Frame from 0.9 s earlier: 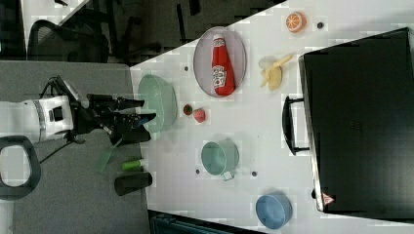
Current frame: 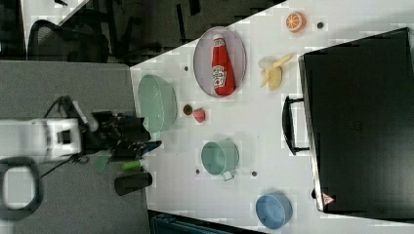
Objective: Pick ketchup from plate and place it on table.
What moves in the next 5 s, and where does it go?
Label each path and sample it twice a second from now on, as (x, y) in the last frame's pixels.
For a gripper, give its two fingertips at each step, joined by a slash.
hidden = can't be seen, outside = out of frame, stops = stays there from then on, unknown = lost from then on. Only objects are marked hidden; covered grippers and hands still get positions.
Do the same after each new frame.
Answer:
red ketchup bottle: (222, 67) (222, 67) (222, 67) (222, 67) (222, 67) (221, 65) (220, 64) (204, 60) (180, 54) (165, 58) (190, 96)
black robot gripper: (145, 120)/(161, 143) (168, 105)/(181, 121) (192, 90)/(201, 99) (214, 76)/(220, 79) (221, 70)/(226, 73) (222, 68)/(228, 71) (224, 67)/(231, 70) (211, 65)/(218, 67) (187, 62)/(194, 63) (174, 67)/(181, 68) (199, 106)/(206, 107)

